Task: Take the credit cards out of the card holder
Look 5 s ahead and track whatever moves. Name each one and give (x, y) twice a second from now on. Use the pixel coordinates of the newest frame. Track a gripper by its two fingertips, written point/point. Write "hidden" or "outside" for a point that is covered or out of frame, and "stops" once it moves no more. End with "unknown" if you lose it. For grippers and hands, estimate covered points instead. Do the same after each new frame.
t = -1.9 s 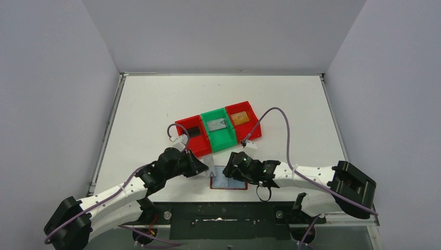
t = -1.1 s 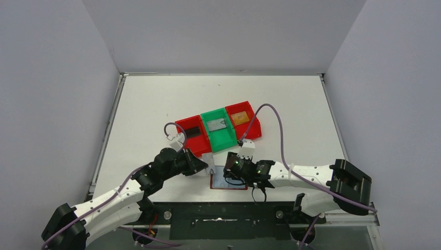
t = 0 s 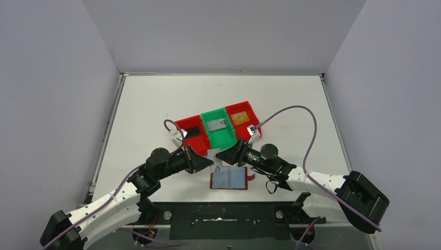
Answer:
silver credit card: (214, 160) (214, 160) (217, 157) (227, 136) (225, 122) (220, 124) hidden hidden hidden hidden (216, 122)
left gripper: (213, 162)/(212, 164) (213, 161)/(212, 163) (211, 159)/(209, 161) (196, 151)/(190, 157) (169, 134)/(161, 142) stops
right gripper: (216, 155)/(220, 161) (217, 159)/(219, 161) (219, 156)/(220, 159) (228, 137)/(229, 139) (227, 124)/(229, 126) (223, 124)/(224, 126) (220, 125)/(221, 127) (217, 124)/(218, 126) (216, 123)/(217, 126) (214, 121)/(215, 126) (210, 113)/(217, 123)

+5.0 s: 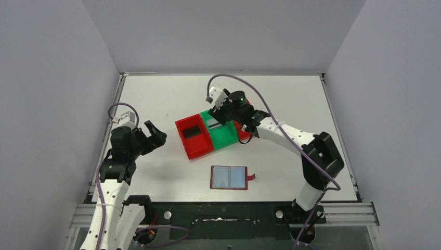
right gripper: (209, 113)/(217, 123) (215, 145)/(216, 153) (209, 168)/(213, 174) (208, 170)/(213, 176) (211, 171)/(215, 176) (218, 170)/(223, 175) (229, 170)/(233, 175) (214, 167)/(219, 173) (213, 172)/(216, 177) (214, 169)/(217, 174) (207, 169)/(212, 174)

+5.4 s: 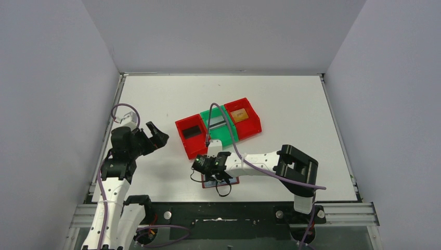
red card holder: (220, 175) (220, 175) (221, 173) (222, 174) (223, 174) (227, 174) stops
left gripper: (168, 136)/(164, 145) (168, 136)/(164, 145) (172, 137)/(166, 146) (204, 156)/(196, 161) (215, 165)/(209, 168) (221, 169)/(214, 173) (224, 172)/(216, 175) (225, 175)/(217, 177) (227, 174)/(220, 176) (237, 174)/(230, 176) (237, 173)/(231, 175)
right gripper: (203, 169)/(207, 175) (203, 169)/(207, 175) (216, 168)/(218, 173) (217, 172)/(220, 174) (220, 171)/(222, 174) (222, 171)/(225, 174) (225, 171)/(227, 174) (226, 171)/(229, 174) (230, 167)/(233, 170) (241, 165)/(245, 171) (242, 167)/(247, 172)

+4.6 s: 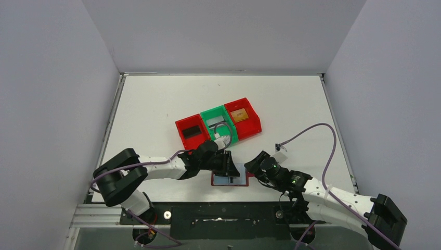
left gripper: (240, 175)/(233, 176) (236, 173)/(231, 175) (233, 171)/(228, 174) (231, 171)/(228, 174) (233, 174)/(229, 177) (233, 174)/(229, 177) (231, 174)/(229, 177) (229, 173)/(228, 175) stops
right gripper: (245, 165)/(249, 171) (242, 167)/(246, 173) (239, 170)/(242, 174) (236, 171)/(239, 175) (241, 173)/(243, 176) (240, 174)/(242, 177) (239, 175)/(241, 177) (240, 175)/(242, 177) (241, 172)/(243, 175) (234, 172)/(236, 174) (227, 171)/(230, 174)

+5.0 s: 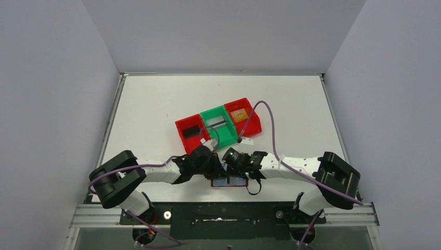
silver card with black stripe: (232, 174) (232, 175) (232, 175) (231, 175) (231, 175) (230, 175) (226, 172) (219, 164) (209, 160) (205, 162) (198, 160)
left gripper: (227, 173)/(227, 175) (227, 174)/(226, 176) (227, 175)/(226, 177) (227, 175)/(226, 177) (226, 175)/(225, 177) (225, 174)/(225, 176) (223, 171)/(222, 173) (215, 164)/(214, 166) (206, 162)/(205, 164) (203, 163)/(202, 165) (196, 162)/(195, 164)

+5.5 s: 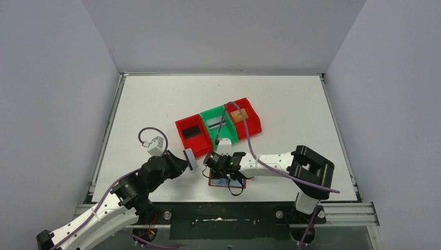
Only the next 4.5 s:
silver card with black stripe: (190, 159) (195, 159) (206, 156) (211, 156) (213, 157) (214, 157) (217, 157) (228, 132) hidden hidden
left gripper: (188, 162)/(187, 164) (193, 162)/(192, 164) (203, 159)/(202, 161) (207, 159)/(206, 161) (208, 160)/(207, 162) (208, 159)/(207, 161) (209, 153)/(203, 158) (182, 138)/(181, 148) (172, 135)/(172, 144) (167, 133)/(167, 142)
right gripper: (211, 169)/(215, 173) (207, 167)/(210, 173) (218, 154)/(225, 162) (216, 153)/(224, 160) (214, 154)/(220, 159) (214, 155)/(216, 157) (218, 154)/(220, 156) (228, 132)/(230, 134) (222, 126)/(223, 128) (217, 124)/(218, 126)

